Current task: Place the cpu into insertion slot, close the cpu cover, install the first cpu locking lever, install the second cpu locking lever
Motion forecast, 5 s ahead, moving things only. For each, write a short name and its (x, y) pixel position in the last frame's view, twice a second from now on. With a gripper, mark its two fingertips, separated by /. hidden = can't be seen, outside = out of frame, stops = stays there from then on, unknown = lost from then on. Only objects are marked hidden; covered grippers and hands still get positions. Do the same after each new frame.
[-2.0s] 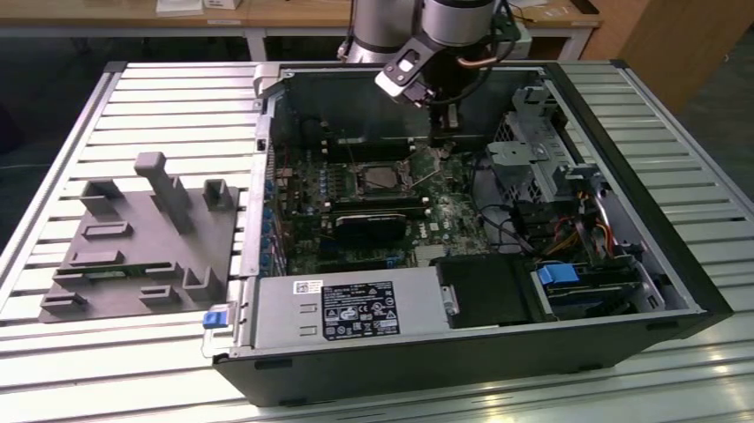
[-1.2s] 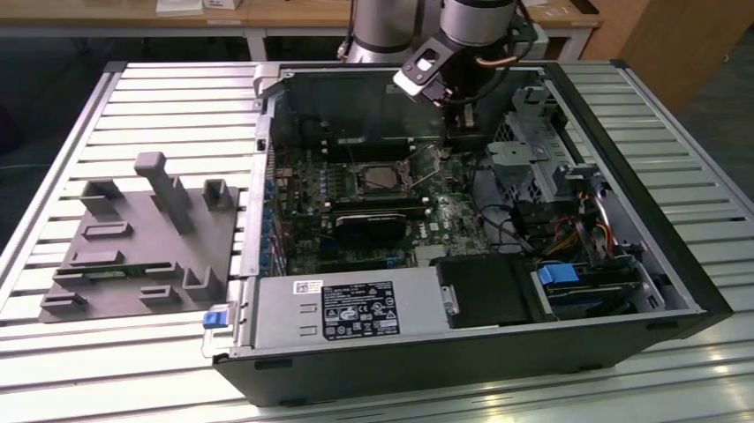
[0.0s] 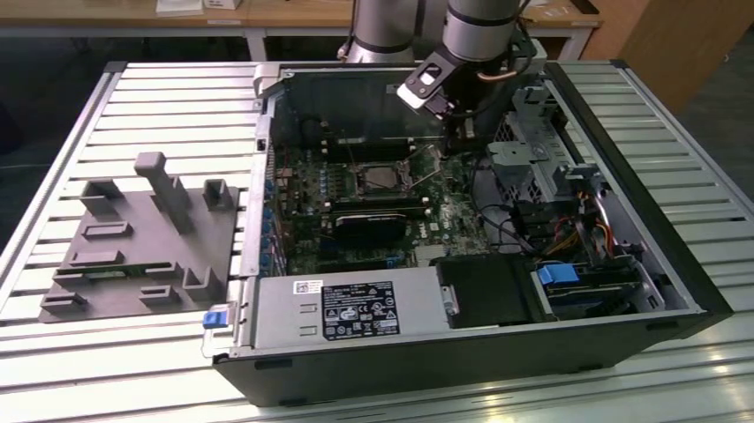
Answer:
metal CPU socket cover: (423, 165) (423, 165) (423, 165) (423, 165) (422, 164) (421, 163) (419, 162) (418, 161) (414, 161) (406, 160) (400, 161)
gripper: (451, 154)/(451, 154) (450, 158)/(450, 158) (449, 160)/(449, 160) (449, 160)/(449, 160) (444, 160)/(444, 160) (440, 160)/(440, 160) (434, 160)/(434, 160) (429, 160)/(429, 160) (425, 161)/(425, 160) (415, 161)/(415, 161) (406, 162)/(406, 162)

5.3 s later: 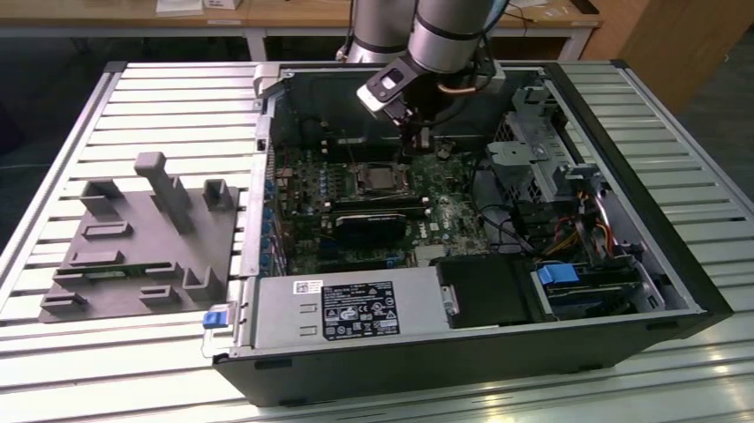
metal CPU socket cover: (396, 161) (392, 163) (388, 166) (385, 169) (382, 173) stops
gripper: (405, 162)/(405, 162) (403, 163)/(403, 163) (397, 165)/(397, 165) (390, 166)/(390, 166) (384, 168)/(384, 168) stops

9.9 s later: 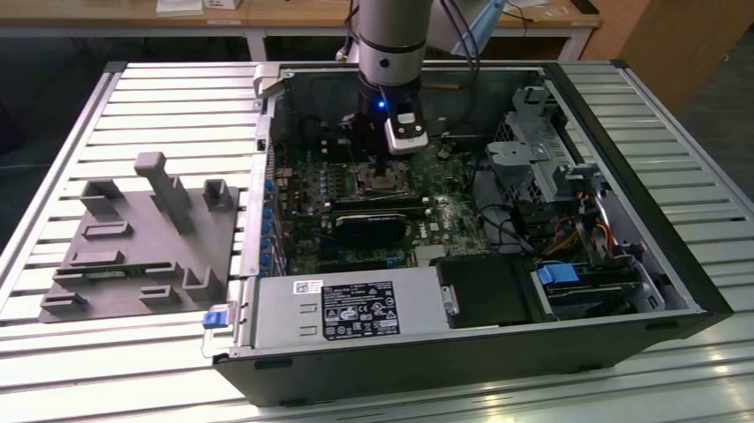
gripper: (383, 173)/(383, 173) (386, 172)/(386, 172) (386, 172)/(386, 172) (386, 175)/(386, 175) (382, 175)/(382, 175) (375, 176)/(375, 176) (370, 178)/(370, 178) stops

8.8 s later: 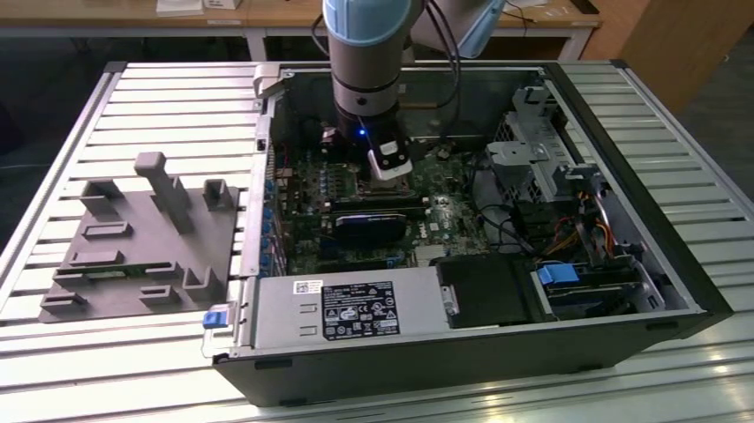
gripper: (368, 174)/(368, 174) (368, 171)/(368, 171) (369, 172)/(368, 172) (372, 175)/(372, 175) (382, 174)/(382, 174) (383, 171)/(383, 171) (383, 166)/(383, 166) stops

